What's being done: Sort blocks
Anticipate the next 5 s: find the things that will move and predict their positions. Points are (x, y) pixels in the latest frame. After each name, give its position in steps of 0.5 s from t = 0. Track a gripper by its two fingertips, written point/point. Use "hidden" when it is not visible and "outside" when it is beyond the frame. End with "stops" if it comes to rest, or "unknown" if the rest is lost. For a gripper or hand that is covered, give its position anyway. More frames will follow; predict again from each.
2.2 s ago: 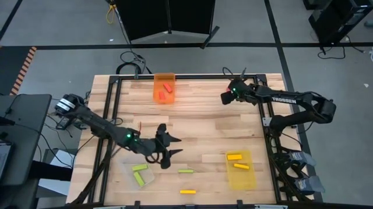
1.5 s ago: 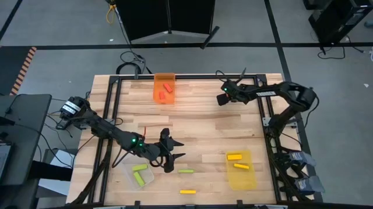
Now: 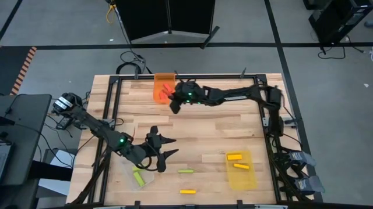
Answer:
green block: (185, 171) (185, 171) (185, 171) (185, 171) (185, 171) hidden hidden (145, 166) (141, 162) stops
robot's left gripper: (176, 140)/(178, 149) (174, 142)/(177, 150) (180, 147)/(181, 154) (187, 161)/(185, 172) (186, 165)/(185, 176) (185, 165)/(185, 169) (179, 157)/(180, 159) (141, 168)/(142, 171) (131, 169)/(135, 179) (138, 171)/(142, 183) (140, 171)/(144, 182)
robot's right gripper: (169, 97)/(171, 95) (167, 95)/(172, 87) (204, 98)/(206, 89) (214, 109)/(217, 101) (214, 118)/(216, 109) (212, 136)/(213, 127) (202, 164)/(201, 153) (186, 184)/(185, 173) (183, 192)/(182, 179) (191, 198)/(189, 185) (191, 196)/(191, 186)

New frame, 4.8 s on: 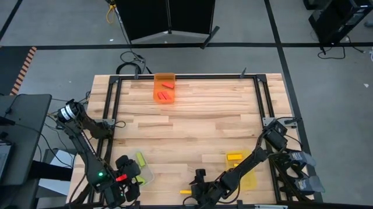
yellow block: (188, 192) (187, 188) (199, 181) (216, 173) (232, 165) (235, 164) stops
robot's left gripper: (139, 171)/(143, 183) (141, 171)/(145, 182) (159, 166)/(162, 178) (168, 156)/(170, 164) (164, 151)/(166, 159) (166, 132)/(166, 134) (149, 122)/(149, 122) (146, 120)/(146, 120) (145, 125)/(145, 125) stops
robot's right gripper: (192, 197)/(190, 185) (191, 190)/(191, 187) (200, 170)/(200, 166) (238, 166)/(237, 163) (245, 167)/(245, 157) (225, 146)/(225, 145) (227, 127)/(227, 127) (232, 126)/(232, 126) stops

